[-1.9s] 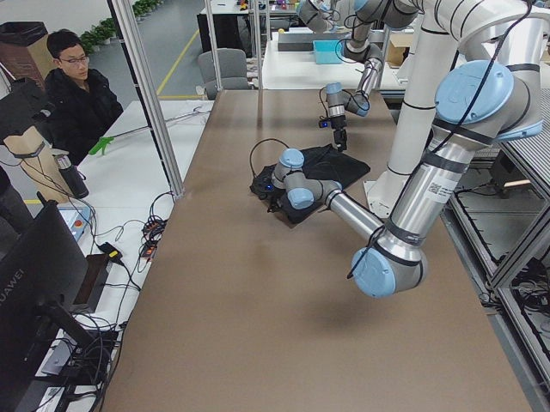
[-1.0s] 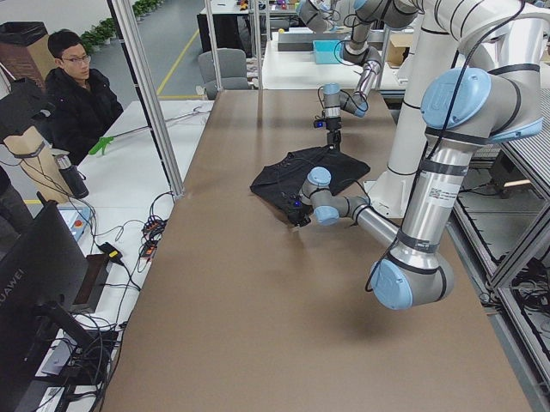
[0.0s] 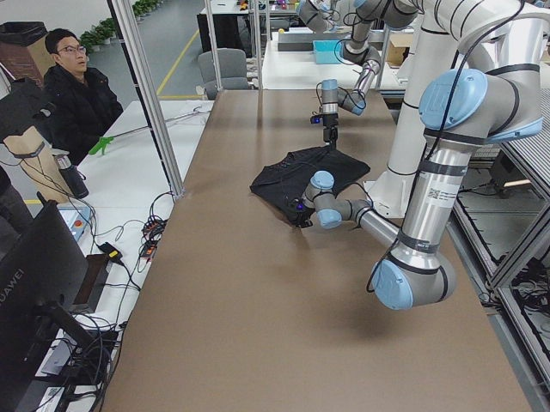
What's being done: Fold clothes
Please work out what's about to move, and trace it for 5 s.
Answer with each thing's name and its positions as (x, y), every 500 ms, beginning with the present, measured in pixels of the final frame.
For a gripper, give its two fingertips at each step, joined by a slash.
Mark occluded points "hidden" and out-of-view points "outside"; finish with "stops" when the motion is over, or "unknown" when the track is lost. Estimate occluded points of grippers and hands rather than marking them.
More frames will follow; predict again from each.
black T-shirt: (309, 181) (304, 184) (298, 188) (291, 190) (281, 192) (272, 194) stops
left gripper: (297, 227)/(300, 225) (281, 226)/(285, 225) (266, 226)/(270, 225) (248, 222)/(252, 221) (226, 213)/(230, 211) (210, 207)/(214, 205) (215, 215)/(220, 214) (219, 222)/(226, 222) (221, 223)/(228, 223) stops
right gripper: (329, 150)/(334, 149) (327, 150)/(333, 149) (326, 150)/(332, 148) (324, 149)/(331, 148) (320, 149)/(327, 148) (318, 152)/(325, 151) (317, 162)/(323, 160) (317, 172)/(323, 169) (322, 178)/(327, 176) (325, 179)/(330, 177) (325, 174)/(331, 173)

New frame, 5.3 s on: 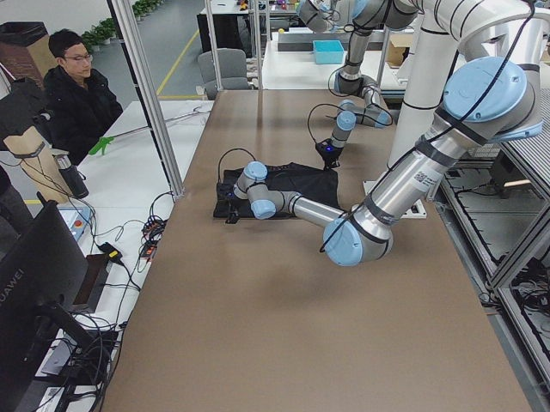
black T-shirt: (277, 191) (285, 189) (290, 188) stops
left gripper: (225, 223)/(232, 223) (226, 223)/(233, 223) (226, 222)/(233, 222) (225, 221)/(232, 222) (227, 219)/(234, 220) (228, 218)/(235, 219) (230, 219)/(237, 220) (232, 219)/(239, 220) (234, 217)/(241, 218) (256, 215)/(263, 215) (310, 211)/(315, 210)
right gripper: (326, 172)/(331, 170) (330, 170)/(334, 169) (332, 169)/(337, 168) (331, 169)/(336, 169) (332, 171)/(337, 171) (333, 173)/(338, 173) (334, 173)/(338, 173) (334, 172)/(339, 172) (335, 168)/(339, 169) stops

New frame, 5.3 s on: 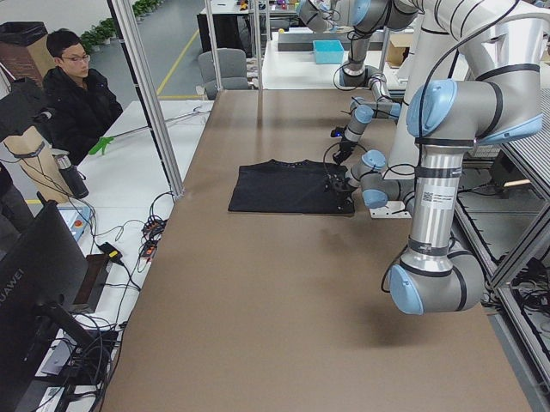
black T-shirt: (291, 187) (291, 187) (291, 187) (291, 187) (291, 187) (289, 187) (285, 186) (275, 184) (263, 184) (260, 183) (258, 183)
left gripper: (339, 209)/(342, 207) (349, 212)/(352, 210) (353, 213)/(356, 211) (352, 212)/(355, 211) (352, 211)/(355, 210) (347, 205)/(349, 204) (337, 191)/(339, 190) (294, 183)/(297, 182) (248, 183)/(251, 183) (229, 202)/(233, 202) (213, 223)/(216, 223)
right gripper: (335, 165)/(339, 166) (335, 165)/(339, 166) (335, 165)/(338, 166) (334, 164)/(337, 165) (334, 164)/(336, 165) (331, 160)/(334, 161) (326, 152)/(329, 153) (298, 146)/(300, 147) (263, 146)/(266, 146) (252, 142)/(255, 143) (244, 137)/(247, 137)

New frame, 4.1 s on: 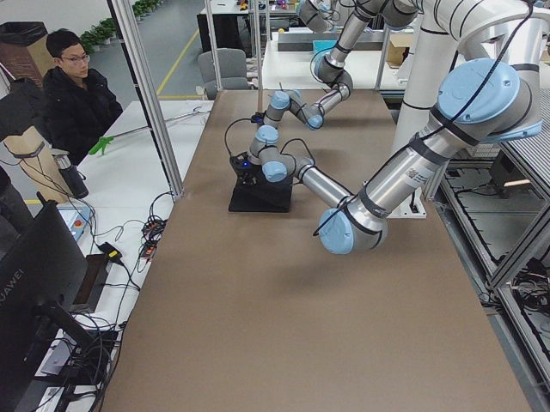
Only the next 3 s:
left gripper: (243, 185)/(247, 185) (227, 205)/(230, 205) (211, 225)/(214, 226) (194, 246)/(198, 247) (189, 321)/(193, 323) (201, 376)/(206, 380) (211, 397)/(216, 403)
right gripper: (259, 147)/(261, 148) (251, 142)/(254, 142) (243, 136)/(246, 137) (235, 131)/(239, 131) (243, 106)/(248, 106) (256, 91)/(260, 90) (262, 86)/(266, 85)

